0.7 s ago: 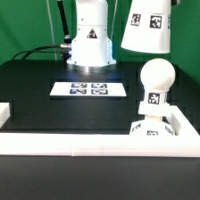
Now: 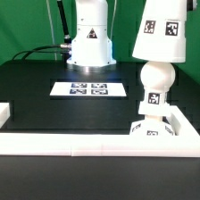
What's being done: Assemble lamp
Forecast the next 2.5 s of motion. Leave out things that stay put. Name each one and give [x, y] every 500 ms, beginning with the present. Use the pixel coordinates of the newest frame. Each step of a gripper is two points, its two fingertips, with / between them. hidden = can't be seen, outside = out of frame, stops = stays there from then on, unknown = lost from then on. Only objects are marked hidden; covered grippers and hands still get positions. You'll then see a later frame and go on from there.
white lamp shade: [162, 30] [160, 43] [158, 56] [156, 69] [152, 74] [148, 80]
white lamp bulb: [157, 80] [157, 80] [157, 80] [157, 80] [153, 80] [149, 79]
white lamp base: [153, 124] [153, 124] [153, 124] [153, 124] [149, 123] [145, 123]
gripper: [182, 11]/[185, 11] [180, 21]/[183, 21] [179, 36]/[182, 36] [176, 51]/[179, 51] [175, 59]/[177, 59] [171, 59]/[187, 58]

